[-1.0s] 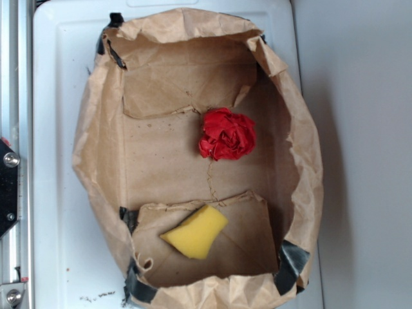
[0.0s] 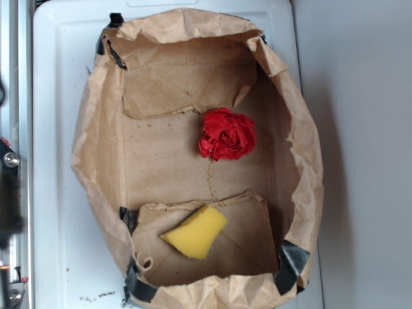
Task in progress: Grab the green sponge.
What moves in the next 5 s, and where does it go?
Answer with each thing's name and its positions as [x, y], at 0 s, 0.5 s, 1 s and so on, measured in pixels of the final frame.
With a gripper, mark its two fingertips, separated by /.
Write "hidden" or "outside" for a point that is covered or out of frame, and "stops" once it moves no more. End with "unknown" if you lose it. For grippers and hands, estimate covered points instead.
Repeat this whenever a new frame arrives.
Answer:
black robot gripper: outside [84, 193]/[116, 261] [132, 196]/[167, 261] [155, 199]/[194, 262] [178, 201]/[220, 263] [196, 198]/[241, 259] [196, 174]/[238, 235] [197, 155]/[235, 215] [203, 158]/[235, 209] [159, 167]/[191, 218] [165, 183]/[195, 231]

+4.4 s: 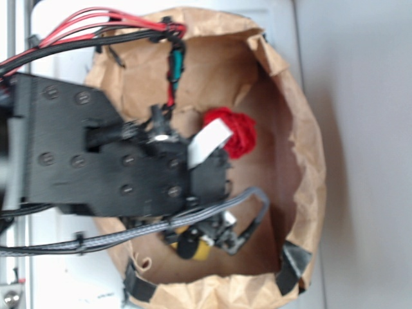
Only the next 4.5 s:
yellow sponge: [196, 232] hidden hidden hidden hidden hidden hidden hidden hidden [209, 154]
black robot gripper: [158, 164]/[190, 216] [163, 180]/[194, 228] [169, 196]/[199, 241] [175, 210]/[203, 251] [180, 212]/[206, 251] [186, 218]/[205, 247] [201, 225]/[219, 252] [199, 197]/[220, 228] [198, 169]/[221, 203] [197, 141]/[222, 179]

